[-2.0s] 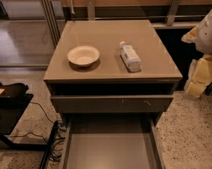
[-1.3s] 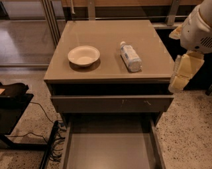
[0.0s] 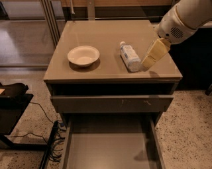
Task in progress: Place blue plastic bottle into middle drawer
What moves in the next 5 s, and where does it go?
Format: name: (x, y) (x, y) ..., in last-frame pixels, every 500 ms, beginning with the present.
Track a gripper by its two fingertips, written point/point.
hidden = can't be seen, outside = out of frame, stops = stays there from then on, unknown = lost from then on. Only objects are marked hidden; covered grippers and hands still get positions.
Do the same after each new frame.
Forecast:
clear plastic bottle with blue label: (131, 57) (131, 57) (131, 57) (131, 57) (131, 57) (131, 57) (131, 57) (131, 57) (131, 57) (127, 57) (126, 57)
robot gripper: (142, 69)/(155, 30) (137, 68)/(152, 31) (127, 63)/(144, 33) (119, 62)/(137, 35) (117, 63)/(134, 38) (117, 64)/(133, 41) (116, 65)/(132, 45) (119, 64)/(132, 47) (123, 64)/(131, 50) (124, 63)/(130, 54) (124, 63)/(130, 54)

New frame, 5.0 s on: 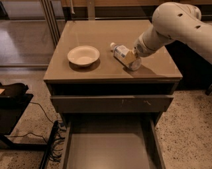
clear plastic bottle with blue label: (126, 57) (132, 56) (137, 54) (147, 55) (157, 61) (162, 71) (163, 84) (160, 88) (150, 100) (143, 116) (137, 124)
robot gripper: (124, 63)/(130, 54) (130, 61)/(136, 53) (136, 60)/(142, 51) (149, 61)/(154, 52) (163, 68)/(167, 56) (172, 81)/(173, 65) (178, 94)/(175, 76) (174, 98)/(172, 80) (162, 110)/(160, 94) (153, 126)/(154, 111) (145, 136)/(148, 121)

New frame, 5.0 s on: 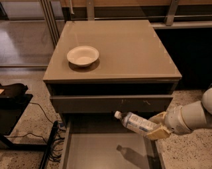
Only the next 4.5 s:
clear plastic bottle with blue label: (137, 124) (135, 124) (131, 125) (124, 128) (119, 132) (117, 135) (117, 137) (117, 139) stops
robot gripper: (145, 136)/(148, 121) (142, 135)/(145, 120) (138, 136)/(140, 121) (130, 138)/(132, 125) (125, 142)/(127, 128) (123, 145)/(125, 131) (123, 147)/(125, 133) (122, 149)/(125, 135) stops

